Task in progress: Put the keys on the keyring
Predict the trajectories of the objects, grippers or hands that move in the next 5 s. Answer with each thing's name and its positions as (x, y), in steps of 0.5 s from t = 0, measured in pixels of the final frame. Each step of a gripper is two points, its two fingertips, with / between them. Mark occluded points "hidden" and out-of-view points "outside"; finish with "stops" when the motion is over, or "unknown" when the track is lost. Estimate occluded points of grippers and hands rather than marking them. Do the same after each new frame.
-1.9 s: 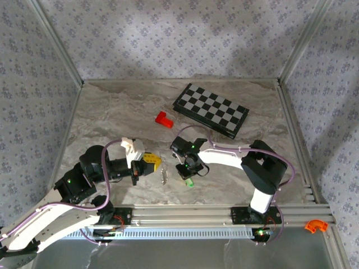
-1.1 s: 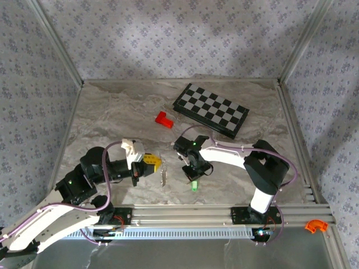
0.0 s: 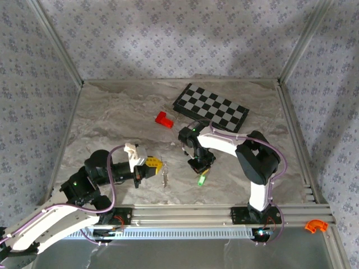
robot's right gripper: (203, 173)/(203, 173) (201, 174)/(206, 171) (199, 177)/(208, 174) (200, 176)/(205, 175) (203, 175)/(204, 175) (207, 175)/(207, 175) (207, 174)/(208, 174) (208, 176)/(209, 176) (206, 175)/(209, 174) (205, 178)/(212, 176) (205, 176)/(212, 176)

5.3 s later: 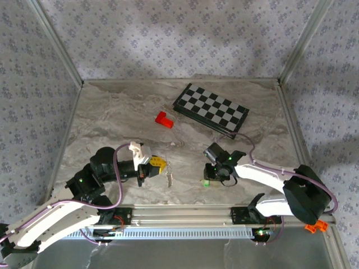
robot's right gripper: (207, 176)/(212, 177) (206, 175)/(209, 175) (206, 174)/(206, 174) (207, 173)/(207, 173) (204, 175)/(204, 175) (203, 177)/(203, 177) (200, 177)/(203, 176) (196, 172)/(204, 171) (202, 177)/(210, 178) (201, 176)/(206, 177) (201, 178)/(205, 178)

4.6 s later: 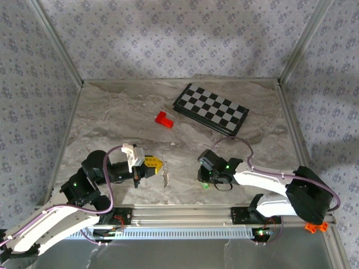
robot's right gripper: (201, 176)/(206, 177) (202, 178)/(204, 178) (203, 177)/(203, 177) (204, 180)/(204, 180) (208, 179)/(208, 179) (209, 179)/(209, 178) (206, 177)/(210, 175) (204, 175)/(214, 174) (206, 177)/(215, 179) (208, 179)/(214, 180) (209, 179)/(212, 179)

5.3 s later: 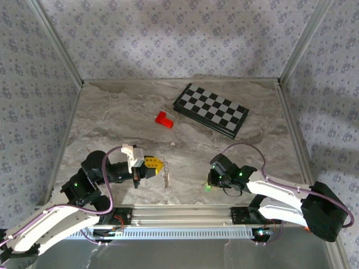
key with green tag: (208, 185) (208, 186) (211, 189) (211, 189) (211, 189) (211, 189) (211, 189) (211, 189) (211, 190) stops
robot's right gripper: (210, 179)/(211, 179) (211, 179)/(211, 179) (215, 184)/(215, 184) (214, 184)/(214, 184) (211, 182)/(217, 181) (212, 181)/(222, 183) (212, 181)/(218, 184) (214, 183)/(216, 184) (215, 184)/(215, 184) (214, 187)/(214, 187) (214, 188)/(215, 188)

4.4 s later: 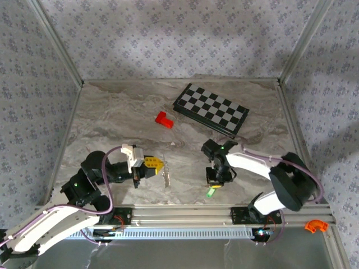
key with green tag: (211, 192) (211, 192) (211, 193) (211, 193) (211, 193) (211, 193) (211, 193) (211, 194) (211, 194) (207, 184) (200, 172)
robot's right gripper: (214, 186)/(214, 186) (214, 188)/(214, 188) (209, 182)/(216, 182) (213, 186)/(222, 187) (214, 188)/(220, 190) (214, 189)/(218, 190) (215, 189)/(217, 190) (213, 189)/(216, 190) (215, 189)/(215, 189) (207, 174)/(207, 174) (203, 168)/(203, 168)

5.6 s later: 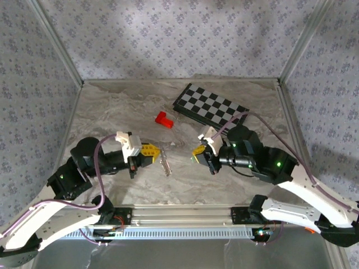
metal keyring plate with rings: (164, 160) (168, 159) (171, 158) (173, 159) stops
key with green tag: (193, 157) (186, 156) (182, 155) (183, 155) (178, 153) stops
robot's left gripper: (160, 150)/(160, 150) (163, 149)/(163, 149) (168, 150)/(168, 150) (169, 151)/(169, 151) stops
robot's right gripper: (193, 153)/(194, 153) (186, 151)/(186, 150) (182, 153)/(182, 153) (182, 152)/(182, 152) (178, 149)/(178, 149) stops

